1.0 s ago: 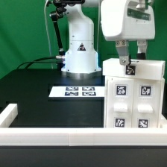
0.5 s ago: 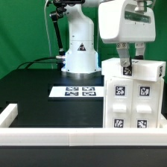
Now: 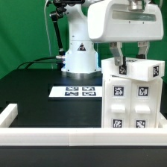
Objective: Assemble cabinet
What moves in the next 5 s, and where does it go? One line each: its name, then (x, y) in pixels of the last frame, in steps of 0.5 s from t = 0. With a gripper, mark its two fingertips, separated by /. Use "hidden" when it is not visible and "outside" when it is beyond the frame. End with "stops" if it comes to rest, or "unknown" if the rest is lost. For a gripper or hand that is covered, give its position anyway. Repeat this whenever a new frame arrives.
white cabinet top: (134, 69) (139, 69) (134, 68) (130, 67) (129, 66) (133, 67) (134, 67) (132, 67) stops
white cabinet body with doors: (131, 105) (134, 104) (132, 104) (132, 102) (133, 101) (134, 102) (134, 101) (131, 101) (129, 101) stops
gripper: (123, 65)/(139, 63) (120, 65)/(145, 63) (116, 64)/(144, 63) (113, 64)/(140, 61) (120, 65)/(142, 62) (126, 66)/(142, 63) (132, 66)/(138, 64) (135, 65)/(127, 66) (136, 65)/(124, 67) (145, 56)/(134, 56) (152, 51)/(142, 50)

